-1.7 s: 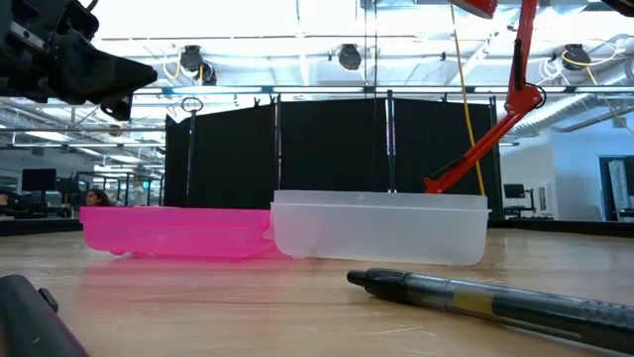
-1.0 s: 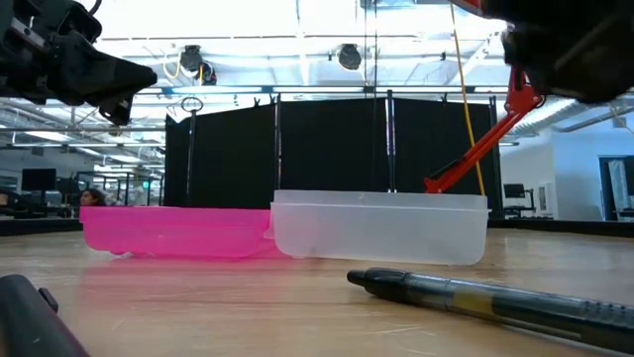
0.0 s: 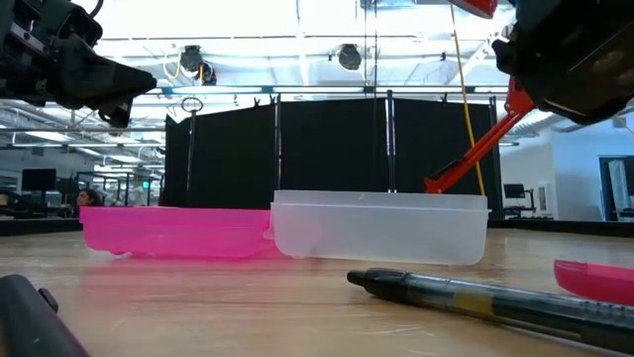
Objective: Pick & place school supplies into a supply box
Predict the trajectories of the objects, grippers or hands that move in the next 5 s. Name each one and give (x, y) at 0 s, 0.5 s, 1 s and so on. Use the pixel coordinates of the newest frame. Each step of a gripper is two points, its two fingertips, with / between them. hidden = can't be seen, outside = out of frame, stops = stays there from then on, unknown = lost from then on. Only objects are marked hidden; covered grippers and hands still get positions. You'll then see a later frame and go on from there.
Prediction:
pink pen: (598, 282) (574, 230) (519, 139) (456, 37) hidden hidden hidden hidden hidden hidden hidden
robot's left gripper: (155, 82)/(151, 79) (155, 83)/(151, 80) (155, 86)/(151, 83) (155, 86)/(151, 83) (155, 88)/(151, 84) (154, 91)/(150, 88) (154, 94)/(150, 91) (151, 108)/(148, 105) (162, 94)/(160, 91) (159, 112)/(156, 110) (167, 97)/(165, 95)
robot's right gripper: outside outside outside outside (357, 119)/(361, 121) (362, 219)/(365, 221) (360, 223)/(380, 235) (356, 89)/(370, 107) outside outside (497, 46)/(497, 46)

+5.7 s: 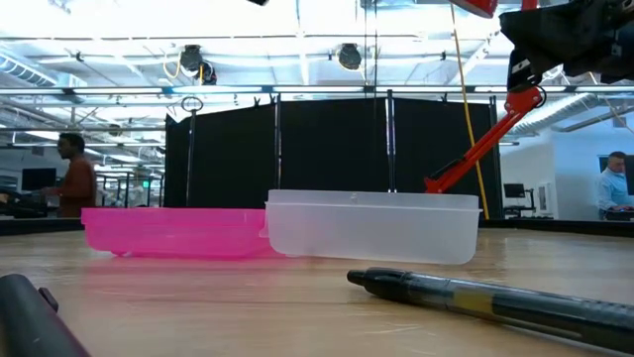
robot's left gripper: outside (284, 21)/outside (166, 129)/outside (137, 342)/outside outside outside outside outside outside outside outside
robot's right gripper: (502, 34)/(502, 34) (502, 34)/(502, 34) (502, 37)/(502, 37) (501, 40)/(501, 40) (501, 42)/(501, 42) (501, 45)/(501, 45) (501, 46)/(501, 46) (501, 46)/(501, 46) (501, 48)/(501, 48) (492, 68)/(492, 68) (492, 68)/(492, 68)

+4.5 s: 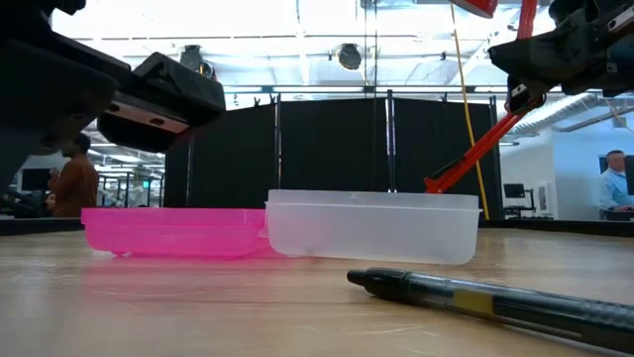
matte black pen with white logo: hidden hidden hidden hidden hidden hidden hidden (107, 318) (67, 328) (107, 314) (119, 309)
robot's left gripper: outside outside outside outside outside outside (22, 206)/(20, 207) (128, 282)/outside outside (132, 236)/(132, 236) (80, 175)/(78, 175)

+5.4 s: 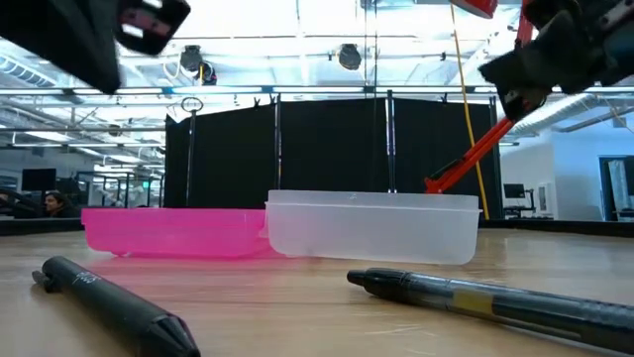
black gel pen with yellow band: (505, 304) (505, 304) (505, 304) (505, 304) (512, 302) (562, 285) (569, 278) (519, 300) (503, 309) (510, 303) (517, 297)
robot's left gripper: (112, 84)/(111, 84) (149, 86)/(144, 85) (150, 65)/(144, 64) (140, 69)/(133, 68) (137, 76)/(131, 75) (137, 76)/(130, 75) (137, 76)/(130, 75) (134, 82)/(128, 80) stops
robot's right gripper: (476, 66)/(476, 66) (495, 5)/(495, 5) outside (560, 55)/(560, 116) (580, 230)/(586, 260) outside outside outside outside outside outside

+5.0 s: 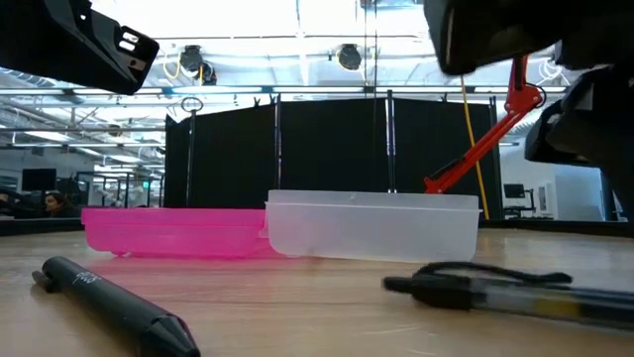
black gel pen with yellow band: (517, 297) (525, 273) (491, 125) (423, 97) (369, 178) hidden hidden hidden hidden hidden hidden
robot's left gripper: (133, 84)/(127, 82) (133, 84)/(127, 83) (131, 85)/(125, 83) (132, 85)/(125, 83) (121, 111)/(114, 110) (121, 110)/(115, 109) (121, 110)/(114, 109) (126, 111)/(120, 111) (123, 121)/(117, 121) stops
robot's right gripper: outside outside outside (354, 53)/(357, 57) (350, 183)/(354, 186) (358, 195)/(370, 206) (337, 169)/(355, 189) outside outside (90, 130)/(135, 163) (79, 295)/(186, 303)

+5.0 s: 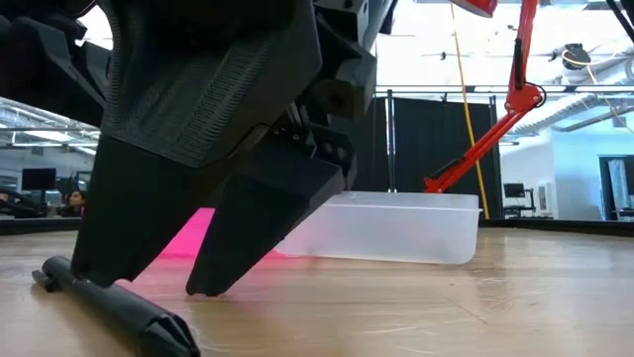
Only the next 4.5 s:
matte black pen with white logo: (119, 309) (119, 309) (119, 309) (119, 309) (119, 309) (116, 309) (101, 308) (246, 316) (314, 302) (383, 288)
robot's left gripper: (121, 124)/(115, 123) (70, 118)/(61, 117) outside outside (81, 204)/outside (114, 229)/(10, 245) (98, 313)/(16, 336) (80, 324)/(77, 324) (213, 292)/(212, 292) (251, 293)/(249, 294)
robot's right gripper: (79, 295)/(186, 303) (95, 218)/(176, 237) (71, 159)/(163, 201) (190, 191)/(251, 222) (282, 230)/(302, 232) (306, 158)/(314, 175) (331, 32)/(331, 86) (335, 24)/(335, 84) (340, 17)/(340, 82) (549, 268)/(472, 236)

